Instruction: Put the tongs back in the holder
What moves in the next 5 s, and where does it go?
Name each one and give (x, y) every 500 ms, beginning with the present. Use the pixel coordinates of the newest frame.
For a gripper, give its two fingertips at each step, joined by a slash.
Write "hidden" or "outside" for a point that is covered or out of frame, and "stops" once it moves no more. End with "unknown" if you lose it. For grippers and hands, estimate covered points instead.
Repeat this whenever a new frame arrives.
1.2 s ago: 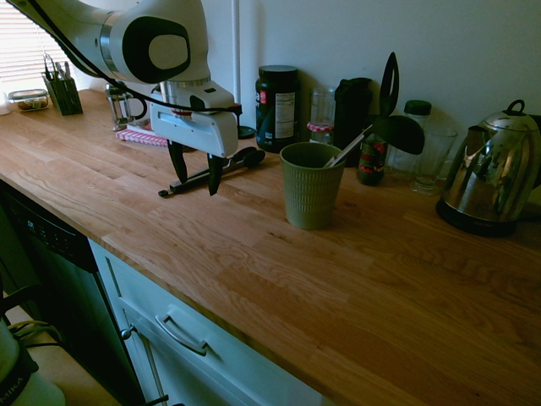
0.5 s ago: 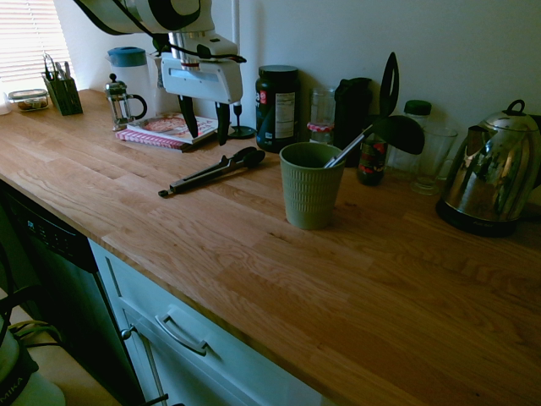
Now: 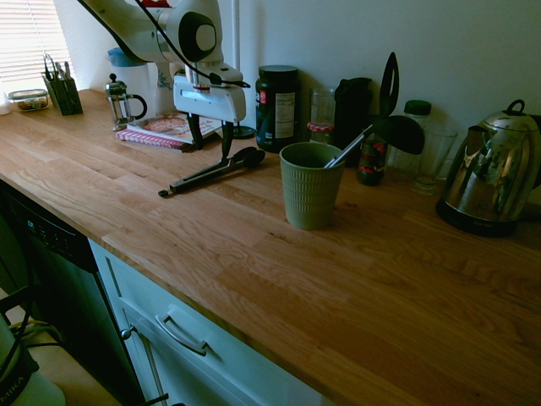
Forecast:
black and steel tongs: (218, 170) (218, 170) (218, 170) (221, 158) (228, 124) (235, 89) (283, 46) (328, 35) (356, 70) (352, 97) (342, 121)
robot gripper: (200, 150)/(224, 159) (206, 156)/(224, 163) (212, 162)/(223, 166) (219, 154)/(226, 156) (227, 117)/(233, 120) (235, 81)/(240, 83) (284, 35)/(289, 36) (326, 24)/(331, 25) (352, 65)/(357, 66) (347, 92)/(353, 93) (337, 116)/(343, 117)

